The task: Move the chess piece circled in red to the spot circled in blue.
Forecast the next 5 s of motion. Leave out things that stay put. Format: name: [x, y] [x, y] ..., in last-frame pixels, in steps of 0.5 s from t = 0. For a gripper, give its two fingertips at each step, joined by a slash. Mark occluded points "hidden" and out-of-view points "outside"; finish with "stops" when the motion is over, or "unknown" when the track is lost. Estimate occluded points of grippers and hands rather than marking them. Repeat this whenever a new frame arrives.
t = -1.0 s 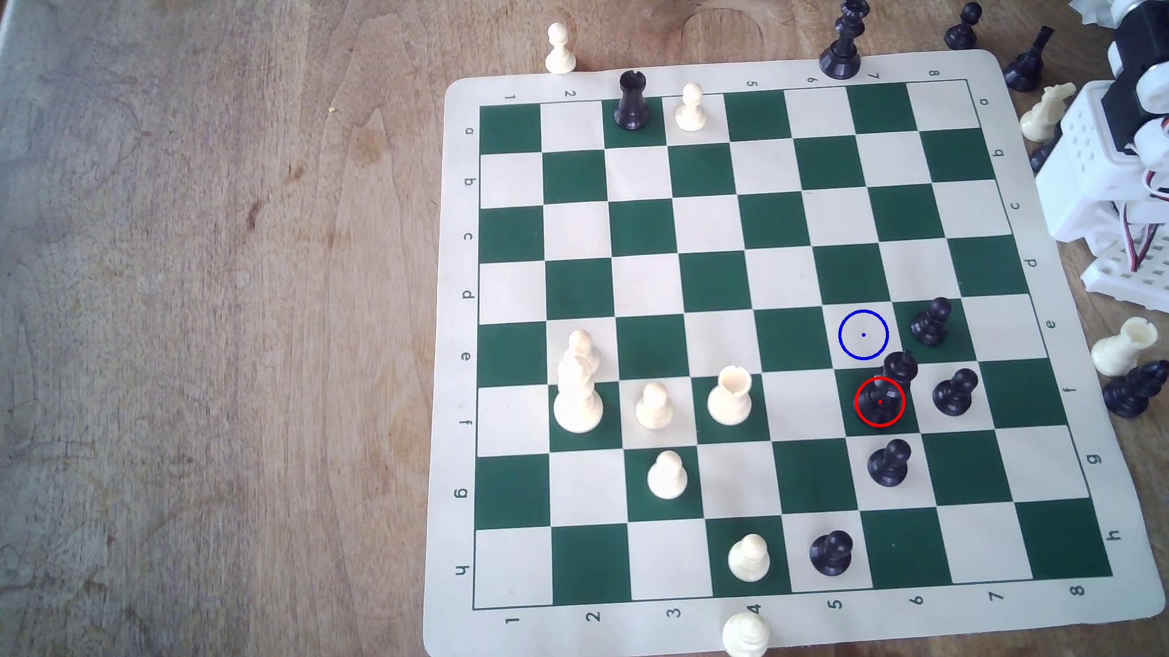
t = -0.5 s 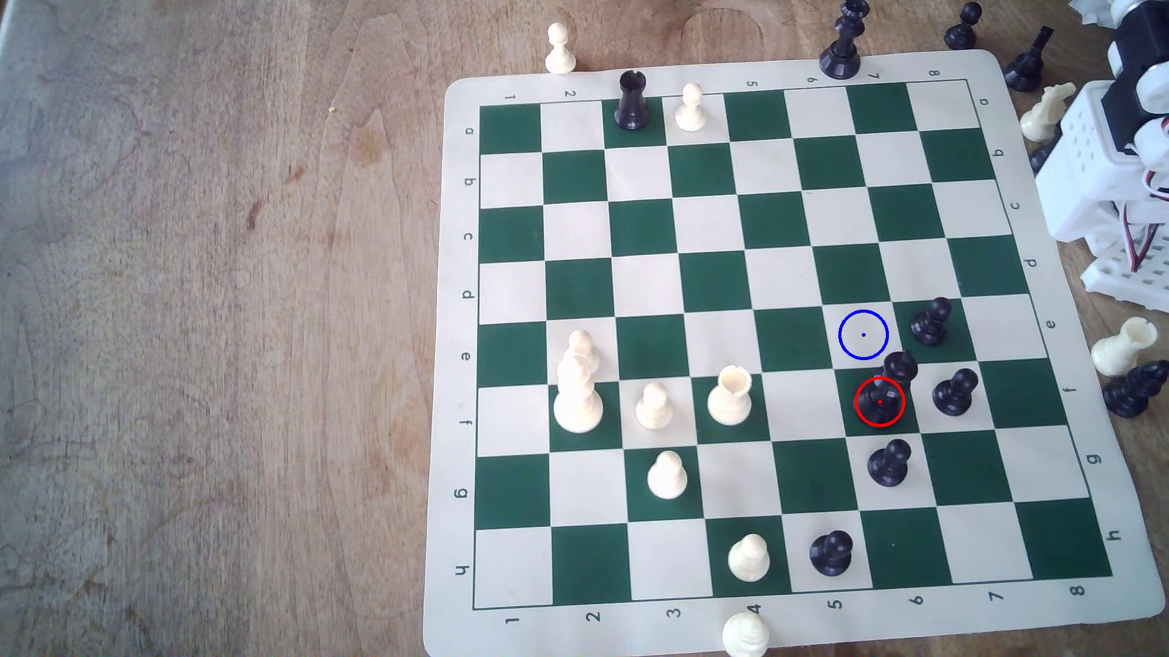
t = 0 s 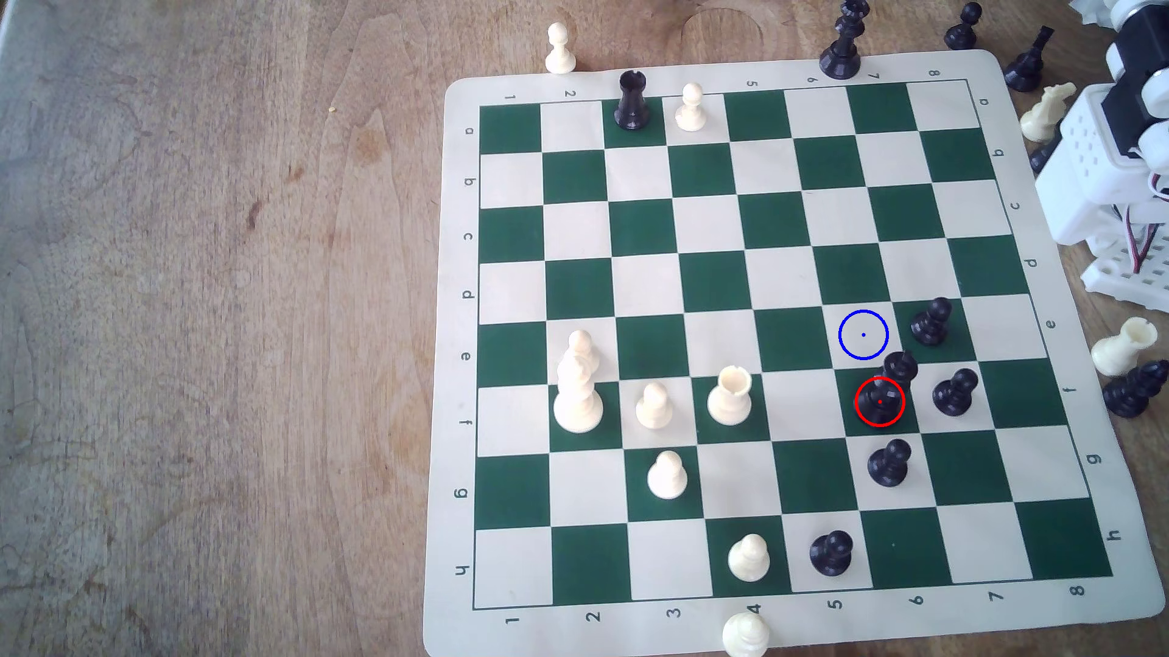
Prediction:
black chess king: [886, 387] [886, 387] [886, 387] [886, 387] [886, 387] [886, 387] [886, 387] [886, 387] [877, 385] [869, 366] [872, 308]
gripper: outside outside [827, 228]/[823, 220] [878, 330]/[851, 297] [919, 355]/[884, 318] [893, 370]/[861, 333] [892, 375]/[868, 347] [888, 385]/[865, 358] [909, 390]/[898, 378] [909, 379]/[899, 368] [905, 288]/[895, 278]

